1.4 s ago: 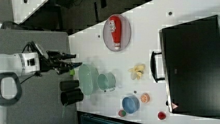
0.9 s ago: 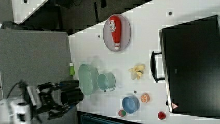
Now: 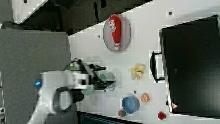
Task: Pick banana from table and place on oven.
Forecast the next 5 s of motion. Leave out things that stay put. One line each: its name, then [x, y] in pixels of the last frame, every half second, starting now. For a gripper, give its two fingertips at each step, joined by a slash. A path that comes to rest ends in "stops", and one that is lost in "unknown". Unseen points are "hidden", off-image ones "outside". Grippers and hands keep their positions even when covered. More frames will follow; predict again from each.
yellow peeled banana plush toy: [137, 71] [137, 71] [135, 69] [133, 67] [117, 64] [98, 62] [97, 60] [152, 62] [173, 61] [183, 59] [186, 59]
black two-finger robot gripper: [106, 69]/[114, 82] [122, 68]/[129, 80] [127, 69]/[133, 77] [128, 69]/[134, 74] [113, 67]/[120, 72] [93, 65]/[102, 70] [91, 64]/[101, 70] [145, 68]/[154, 75] [164, 68]/[174, 77] [168, 67]/[181, 77] [143, 63]/[158, 75]

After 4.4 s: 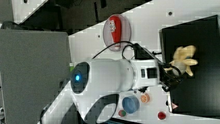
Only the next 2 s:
black two-finger robot gripper: [172, 68]/[184, 77] [150, 62]/[166, 74] [114, 65]/[125, 78] [77, 67]/[84, 82] [58, 69]/[63, 84]

